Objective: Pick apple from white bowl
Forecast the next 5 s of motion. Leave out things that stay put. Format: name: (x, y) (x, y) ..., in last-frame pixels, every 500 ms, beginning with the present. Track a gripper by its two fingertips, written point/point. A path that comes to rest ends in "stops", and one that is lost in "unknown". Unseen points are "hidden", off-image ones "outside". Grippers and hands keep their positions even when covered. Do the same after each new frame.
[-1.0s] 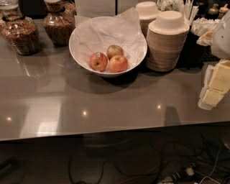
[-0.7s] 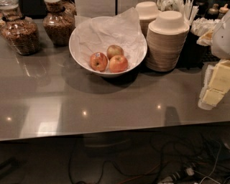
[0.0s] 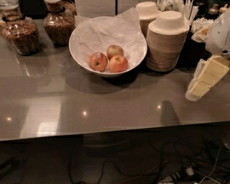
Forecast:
robot gripper: (191, 99)/(187, 95) (165, 83)/(162, 79) (146, 73)/(144, 69) (130, 66)/(130, 62) (115, 59)/(116, 55) (113, 63)/(114, 58) (111, 67)/(113, 61) (109, 70)/(111, 63) stops

